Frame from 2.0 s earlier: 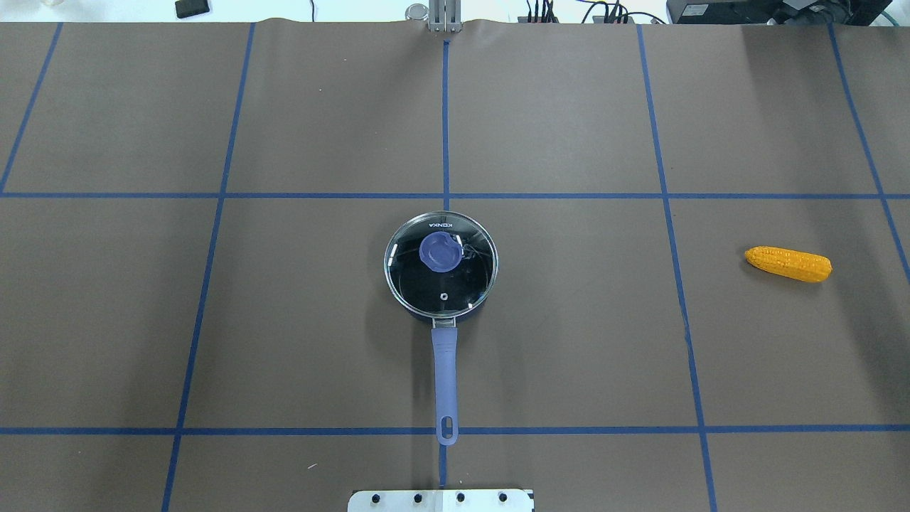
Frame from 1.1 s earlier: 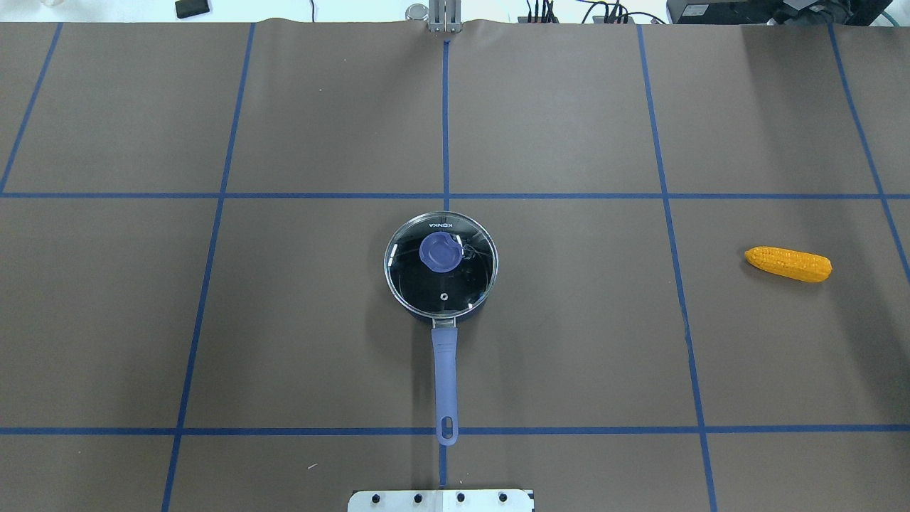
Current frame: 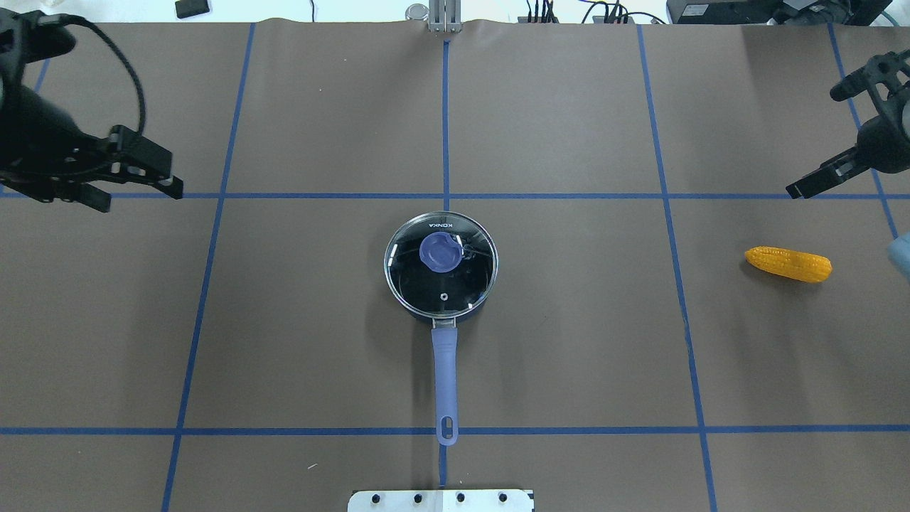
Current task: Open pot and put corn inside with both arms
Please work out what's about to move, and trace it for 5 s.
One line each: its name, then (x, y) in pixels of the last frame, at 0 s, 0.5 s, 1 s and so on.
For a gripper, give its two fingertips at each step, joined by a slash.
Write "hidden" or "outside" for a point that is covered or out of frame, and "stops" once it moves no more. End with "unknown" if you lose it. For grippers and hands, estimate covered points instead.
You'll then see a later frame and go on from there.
yellow corn cob: (788, 265) (788, 265) (788, 265) (789, 265) (790, 265) (792, 266) (792, 268) (791, 270) (788, 270) (787, 260) (789, 239)
robot's left gripper: (112, 203)/(180, 192) (227, 244)/(303, 232) (318, 244)/(388, 228) (373, 239)/(438, 221) (385, 233)/(448, 216) (392, 230)/(455, 213) (401, 227)/(462, 210) stops
robot's right gripper: (790, 194)/(830, 169) (757, 237)/(795, 207) (754, 255)/(788, 224) (763, 263)/(795, 231) (770, 273)/(802, 240) (765, 288)/(796, 254) (766, 288)/(792, 259) (765, 287)/(786, 263) (772, 280)/(789, 262) (773, 272)/(785, 259) (773, 244)/(786, 233)

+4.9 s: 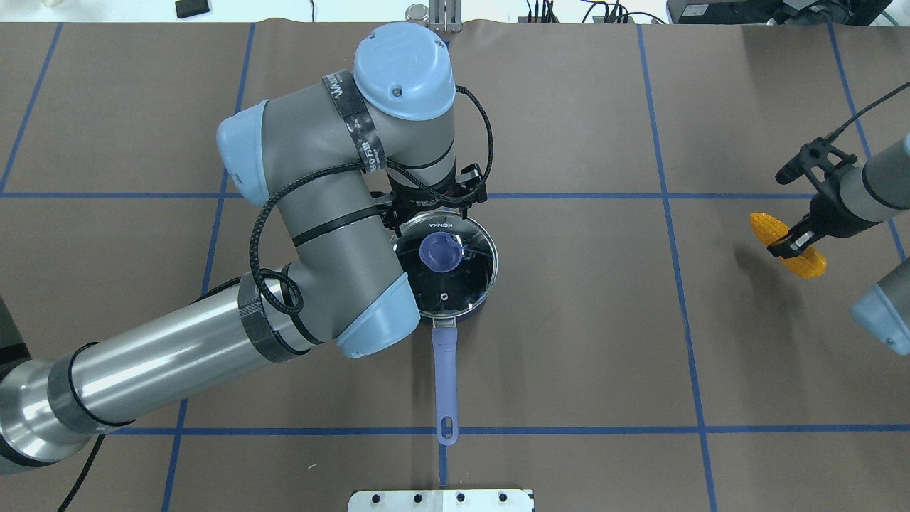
glass lid with blue knob: (441, 265) (441, 265) (441, 265) (441, 265) (442, 260) (406, 240) (318, 224) (235, 229) (161, 241) (123, 252) (111, 264)
yellow corn cob: (788, 245) (792, 223) (797, 212) (801, 208) (797, 203) (769, 171) (708, 154) (636, 170) (566, 198) (512, 242) (487, 253)
robot's left gripper: (400, 228)/(459, 212) (407, 242)/(465, 229) (411, 264)/(469, 252) (415, 264)/(467, 254) (423, 261)/(462, 254) (390, 235)/(432, 230) (289, 216)/(332, 217) (192, 217)/(234, 225) (128, 232)/(165, 243) (90, 245)/(124, 258) (79, 257)/(112, 269)
robot's right gripper: (772, 254)/(786, 241) (774, 228)/(789, 217) (779, 218)/(794, 208) (785, 214)/(800, 203) (782, 213)/(797, 203) (750, 177)/(766, 167) (688, 157)/(707, 150) (612, 172)/(634, 168) (545, 202)/(569, 200) (496, 244)/(520, 242) (473, 254)/(497, 251)

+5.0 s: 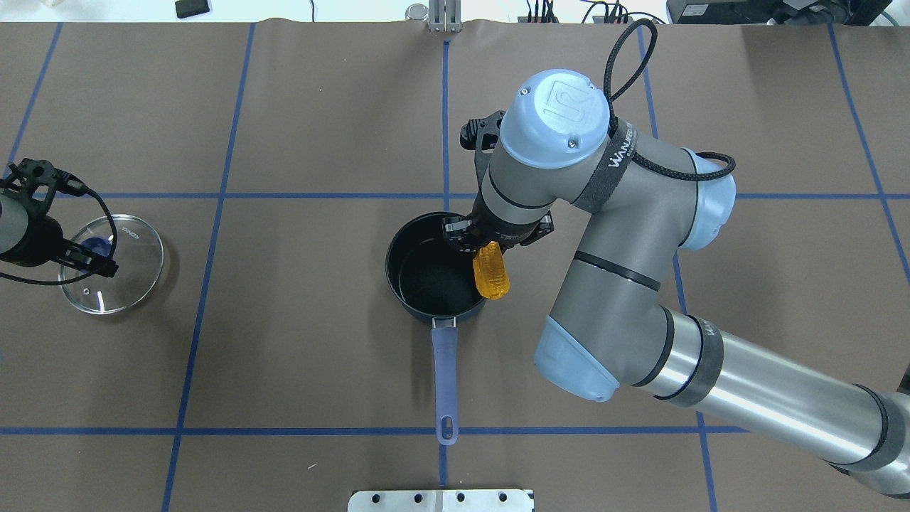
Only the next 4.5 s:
yellow corn cob: (486, 253) (469, 256) (451, 262) (443, 267) (436, 272) stops
robot's left gripper: (79, 257)/(112, 269) (78, 254)/(117, 269) (55, 239)/(100, 251) (35, 226)/(81, 236) (28, 223)/(74, 232) outside/(14, 216) outside outside outside outside
robot's right gripper: (472, 254)/(496, 251) (453, 256)/(477, 254) (437, 259)/(460, 258) (427, 260)/(449, 258) (416, 259)/(466, 253) (502, 187)/(555, 177) (684, 129)/(734, 120) (872, 121)/outside outside outside

